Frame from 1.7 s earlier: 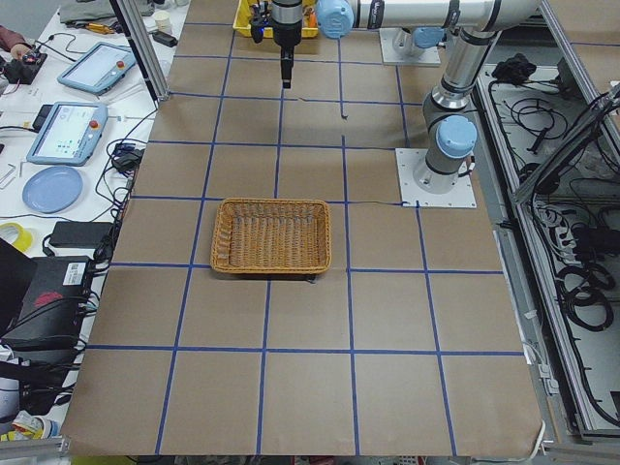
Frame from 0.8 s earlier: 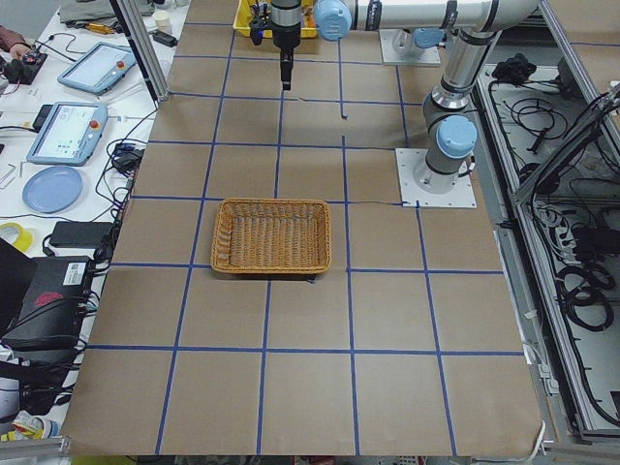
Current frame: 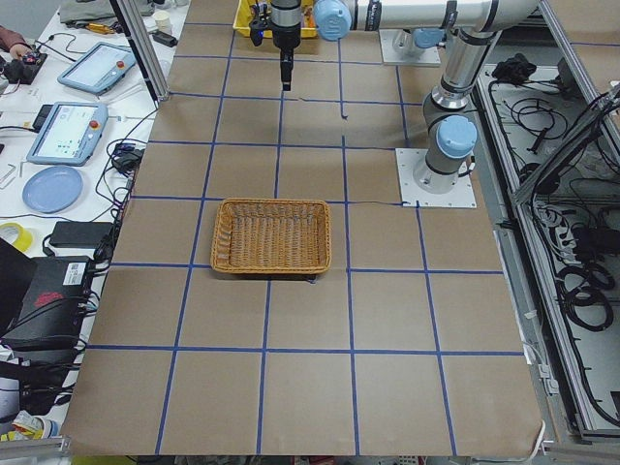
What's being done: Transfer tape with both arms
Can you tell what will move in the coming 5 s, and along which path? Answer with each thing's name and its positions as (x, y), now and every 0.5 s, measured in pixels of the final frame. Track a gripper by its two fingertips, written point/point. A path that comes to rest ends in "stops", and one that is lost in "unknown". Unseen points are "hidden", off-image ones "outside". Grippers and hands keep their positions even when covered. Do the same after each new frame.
robot's right gripper: outside outside outside outside outside outside outside outside outside outside (288, 5)/outside

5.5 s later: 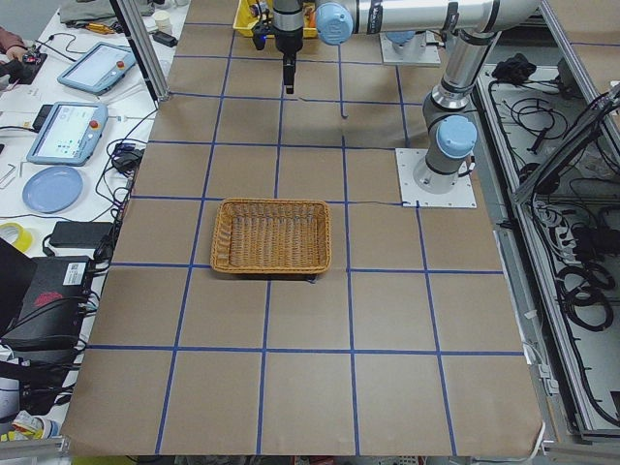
yellow tape roll: hidden hidden hidden hidden (259, 76) (260, 80) (263, 89) stops
robot's left gripper: (290, 94)/(292, 76) (290, 94)/(292, 76) (290, 94)/(291, 76) (290, 95)/(291, 76) (290, 95)/(291, 76) (290, 95)/(291, 76) (290, 95)/(291, 76) (290, 95)/(291, 76) (286, 96)/(287, 77) (266, 100)/(268, 81) (250, 102)/(249, 81)
robot's right gripper: (288, 8)/(280, 1) (281, 2)/outside outside outside (251, 51)/(249, 48) (263, 77)/(262, 74) (264, 84)/(262, 81) (260, 84)/(256, 77) (260, 50)/(255, 36) (276, 7)/outside outside

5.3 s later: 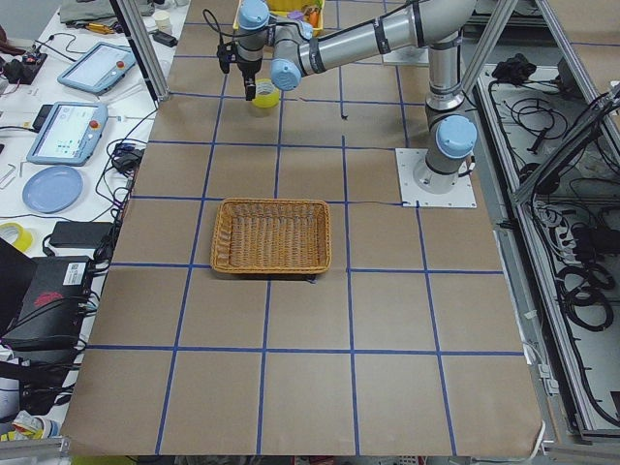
yellow tape roll: (264, 93) (264, 93) (264, 93) (264, 93) (263, 92) (262, 89) (249, 98) (246, 135) (256, 177) (268, 212) (278, 240)
robot's left gripper: (250, 99)/(247, 77) (266, 103)/(259, 84) (273, 104)/(264, 87) (272, 107)/(264, 92) (271, 106)/(266, 97) (269, 99)/(267, 95) (255, 99)/(254, 94) (247, 149)/(247, 144) (258, 218)/(259, 212) (274, 250)/(275, 243) (270, 250)/(272, 235)

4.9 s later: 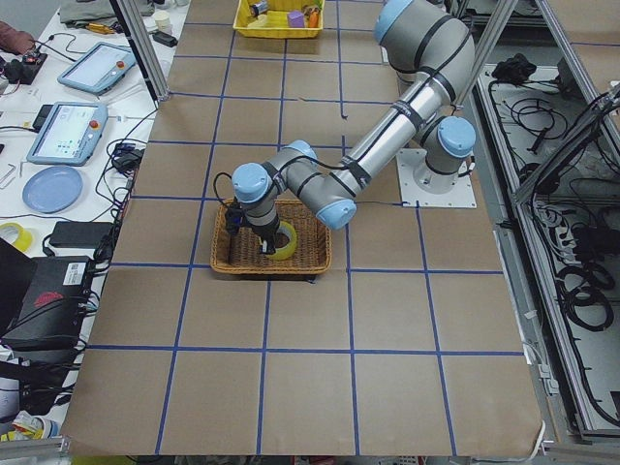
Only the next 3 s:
robot's left gripper: (272, 251)/(274, 239) (256, 207)/(256, 183) (261, 126)/(257, 105) (263, 96)/(262, 76) (269, 73)/(272, 54) stops

